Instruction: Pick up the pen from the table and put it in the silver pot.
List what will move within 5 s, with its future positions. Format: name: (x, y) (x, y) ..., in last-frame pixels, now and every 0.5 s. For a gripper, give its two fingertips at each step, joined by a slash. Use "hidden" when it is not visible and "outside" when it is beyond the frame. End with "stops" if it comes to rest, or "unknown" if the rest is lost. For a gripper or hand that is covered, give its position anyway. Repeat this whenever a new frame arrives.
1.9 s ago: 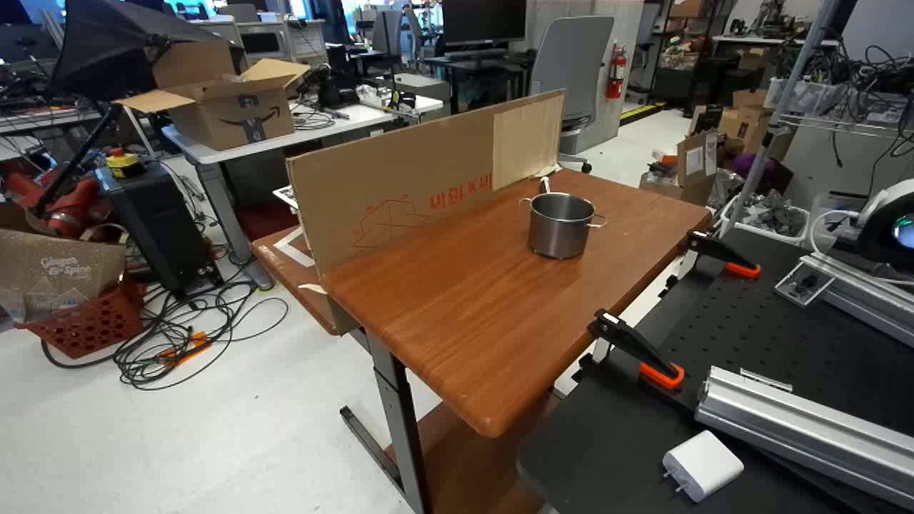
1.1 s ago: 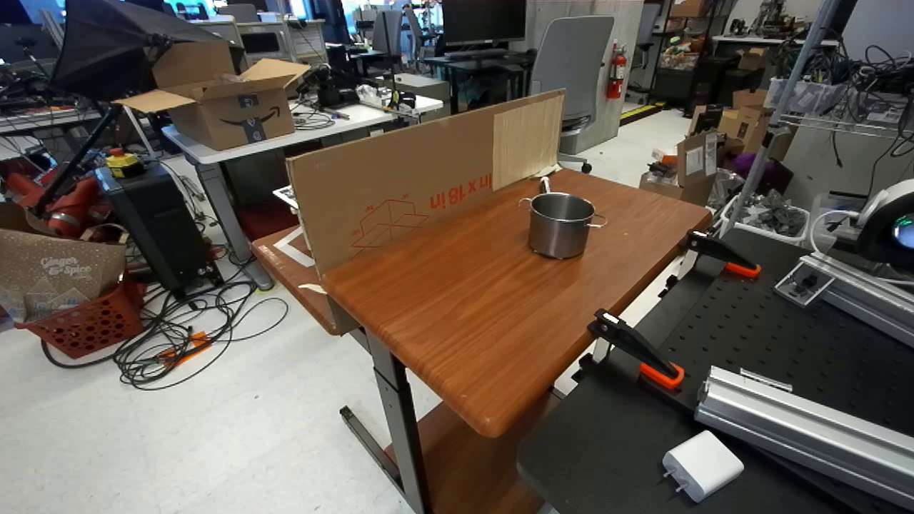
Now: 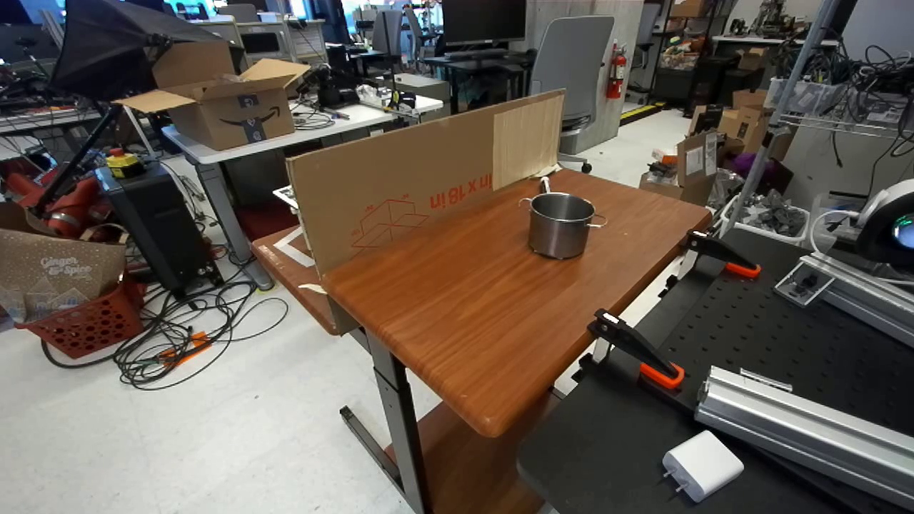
gripper: outside outside outside outside outside outside outside (692, 2)/outside (644, 40)/(590, 24) (611, 80)/(558, 69) (600, 117)/(550, 113)

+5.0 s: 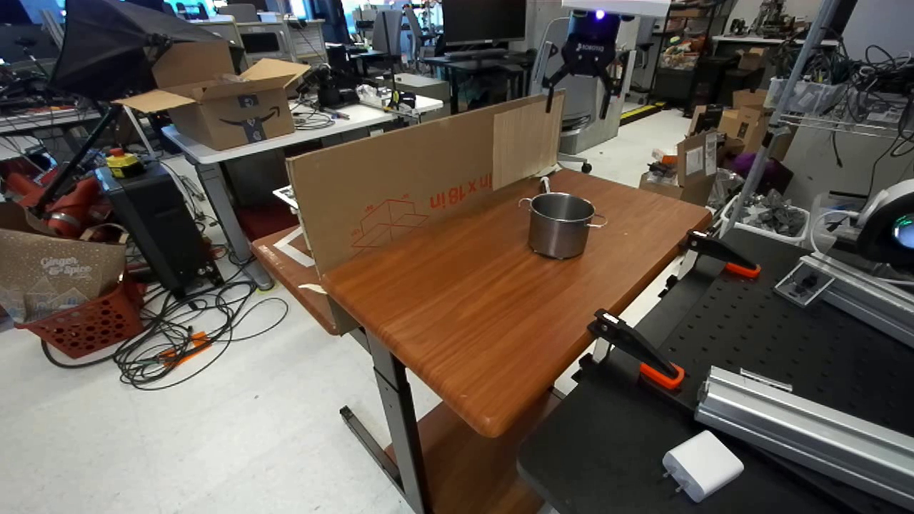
white marker pen with black cap: (548, 191) (548, 191) (548, 191) (548, 191) (548, 191) (549, 191) (549, 190) (553, 184) (558, 162) stops
gripper: (600, 117)/(550, 113) (590, 146)/(543, 146) (580, 159)/(534, 159) (578, 176)/(533, 178) (573, 183)/(531, 185) (556, 188)/(537, 190) (551, 187)/(542, 188) (552, 181)/(542, 182) (556, 151)/(546, 151) stops

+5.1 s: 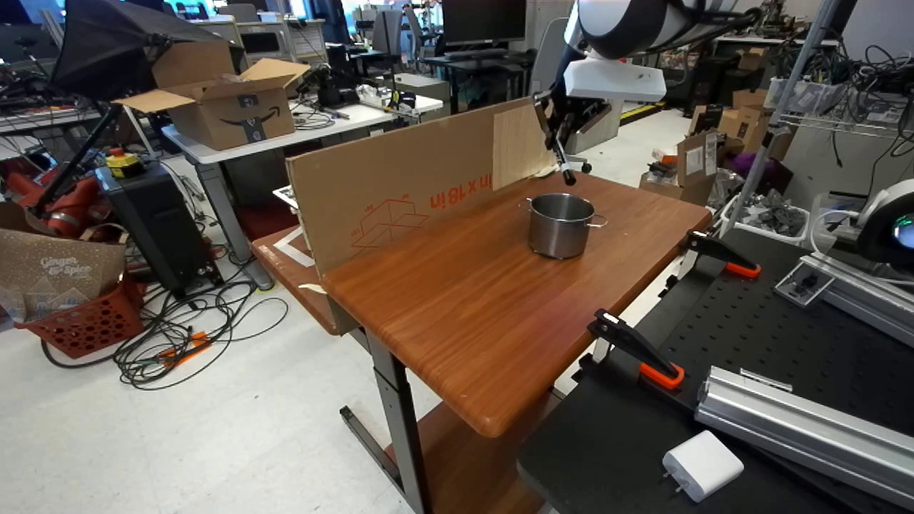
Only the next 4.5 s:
white marker pen with black cap: (563, 161) (565, 167) (566, 173) (566, 180) (565, 187) (563, 192) (559, 199) (557, 203) stops
gripper: (558, 147)/(548, 147) (558, 150)/(548, 151) (561, 144)/(551, 145) (557, 158)/(546, 159) (552, 168)/(541, 169) (550, 173)/(539, 175) (551, 180)/(540, 182) (561, 176)/(529, 184) (569, 168)/(523, 178) (570, 131)/(524, 137)

